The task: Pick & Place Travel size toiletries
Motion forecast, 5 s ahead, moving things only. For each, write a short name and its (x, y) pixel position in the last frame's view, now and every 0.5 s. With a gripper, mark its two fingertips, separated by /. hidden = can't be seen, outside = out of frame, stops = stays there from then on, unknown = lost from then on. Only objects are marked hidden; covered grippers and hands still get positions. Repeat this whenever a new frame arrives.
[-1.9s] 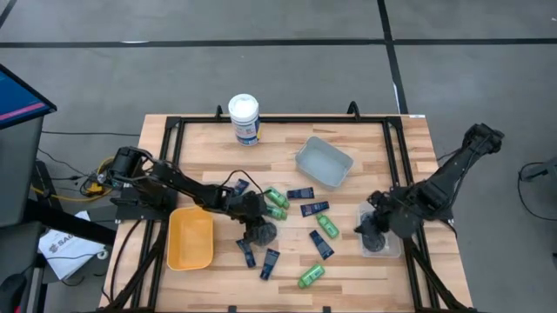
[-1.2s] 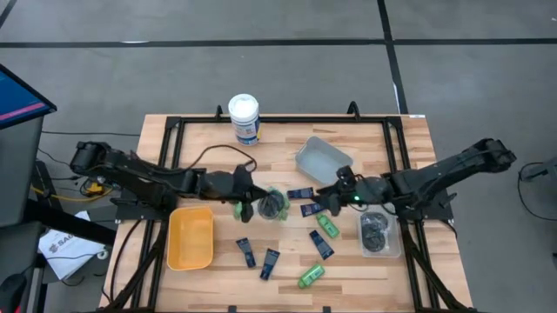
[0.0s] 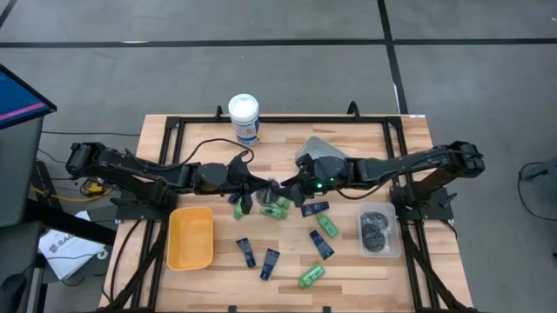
round dark gray scrubber: (267, 193) (269, 190) (271, 189) (294, 186) (352, 202) (374, 219) (373, 225) stops
robot's left gripper: (269, 183)/(269, 183) (269, 181)/(269, 181) (269, 180)/(269, 181) (265, 177)/(267, 190) (254, 160)/(258, 174) (253, 155)/(258, 168) (253, 155)/(258, 169) (253, 156)/(258, 169) (253, 156)/(258, 169) (252, 159)/(257, 172) (253, 161)/(258, 174)
robot's right gripper: (275, 191)/(281, 184) (273, 192)/(280, 186) (276, 189)/(277, 188) (296, 181)/(297, 180) (362, 202)/(363, 202) (387, 217)/(388, 217) (382, 226)/(383, 226) (381, 228)/(383, 228) (380, 223)/(391, 221) (377, 215)/(388, 214) (377, 216)/(378, 216)

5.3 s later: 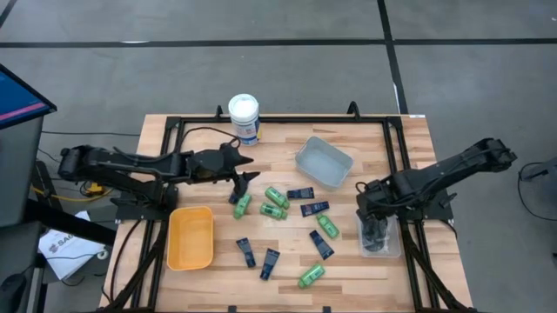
dark blue tube: (238, 191) (238, 191) (238, 191) (238, 191) (237, 191) (237, 191) (239, 188) (227, 205) (204, 236) (191, 247) (197, 246)
robot's left gripper: (254, 161)/(260, 173) (256, 165)/(262, 176) (242, 171)/(250, 180) (235, 179)/(244, 187) (233, 183)/(244, 193) (234, 185)/(242, 191) (238, 185)/(244, 190) (235, 198)/(237, 203) (206, 237)/(206, 243) (195, 243)/(197, 250) (200, 241)/(202, 251)
robot's right gripper: (377, 216)/(378, 215) (374, 213)/(376, 212) (357, 199)/(365, 196) (354, 197)/(362, 194) (354, 197)/(361, 194) (354, 197)/(360, 194) (353, 196)/(358, 194) (353, 196)/(358, 194) (350, 197)/(355, 194) (347, 193)/(352, 190) (345, 190)/(350, 187)

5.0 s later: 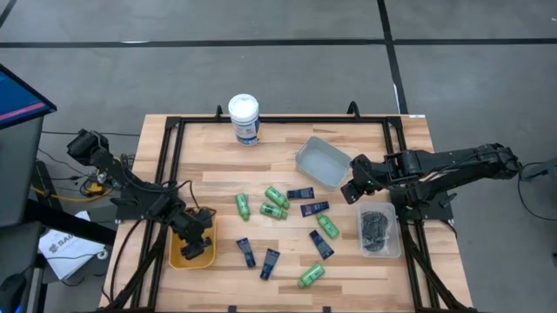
dark blue tube: (246, 252) (246, 252) (246, 252) (246, 252) (246, 252) (246, 252) (248, 252) (255, 246) (260, 227) (250, 210) (209, 228)
robot's left gripper: (200, 241)/(202, 251) (202, 257)/(202, 269) (233, 222)/(228, 238) (257, 236)/(247, 252) (258, 246)/(248, 261) (259, 256)/(248, 269) (259, 254)/(250, 266) (260, 254)/(255, 260) (276, 230)/(273, 238) (255, 205)/(255, 213) (213, 226)/(215, 233)
robot's right gripper: (345, 190)/(350, 187) (344, 191)/(350, 186) (344, 193)/(350, 188) (344, 196)/(350, 191) (346, 200)/(350, 194) stops

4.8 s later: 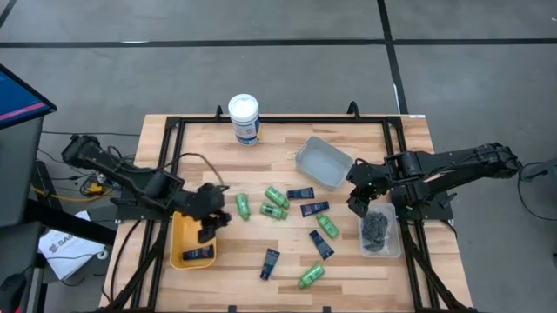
dark blue tube: (221, 220) (199, 234) (197, 236) (205, 233) stops
dark blue tube: (314, 209) (314, 209) (314, 209) (314, 209) (314, 209) (314, 209) (314, 209) (314, 209) (314, 209) (311, 208) (306, 192)
robot's left gripper: (226, 217)/(227, 225) (203, 230)/(207, 236) (199, 229)/(205, 233) (204, 230)/(210, 235) (232, 241)/(235, 245) (258, 211)/(258, 220) (255, 211)/(256, 220) (246, 206)/(244, 215) (237, 200)/(233, 210) stops
robot's right gripper: (347, 202)/(350, 196) (342, 201)/(345, 195) (341, 201)/(344, 195) (341, 202)/(345, 195) (341, 202)/(345, 194) (333, 203)/(334, 192) (328, 205)/(326, 194) (324, 212)/(322, 199) (326, 213)/(323, 201) (325, 209)/(325, 203) (312, 198)/(311, 191)

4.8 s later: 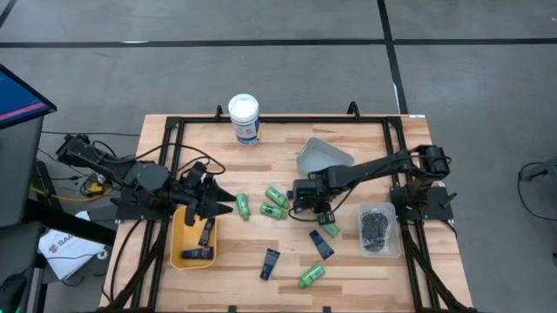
dark blue tube: (307, 206) (304, 170) (316, 157) (308, 158) (276, 156) (273, 145) (273, 150) (274, 151) (277, 154) stops
robot's left gripper: (236, 200)/(233, 209) (235, 201)/(232, 211) (235, 201)/(232, 212) (237, 191)/(236, 203) (244, 165)/(248, 175) (247, 148)/(250, 151) (261, 147)/(264, 150) (266, 148)/(268, 149) (272, 155)/(273, 156) stops
robot's right gripper: (316, 207)/(315, 200) (315, 175)/(315, 167) (331, 159)/(334, 153) (318, 165)/(319, 159) (286, 166)/(288, 158) (282, 156)/(284, 148) (281, 160)/(284, 151) (283, 161)/(285, 152) (286, 163)/(288, 155) stops

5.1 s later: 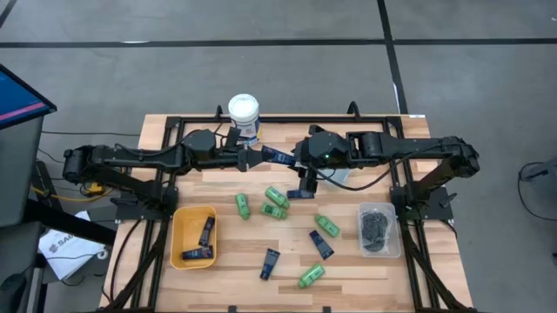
dark blue tube: (278, 156) (249, 183) (210, 223) (196, 242) stops
robot's left gripper: (273, 156)/(273, 156) (243, 179)/(243, 179) (204, 222)/(205, 222) (191, 240)/(191, 240) (187, 238)/(191, 239) (184, 235)/(196, 239) (211, 215)/(220, 216) (239, 190)/(244, 196) (255, 199)/(259, 210) (256, 205)/(255, 219) (220, 245)/(218, 252)
robot's right gripper: (289, 166)/(292, 152) (311, 171)/(315, 154) (313, 174)/(317, 158) (308, 180)/(312, 163) (308, 180)/(312, 164) (309, 179)/(312, 163) (320, 163)/(324, 146) (333, 150)/(336, 132) stops

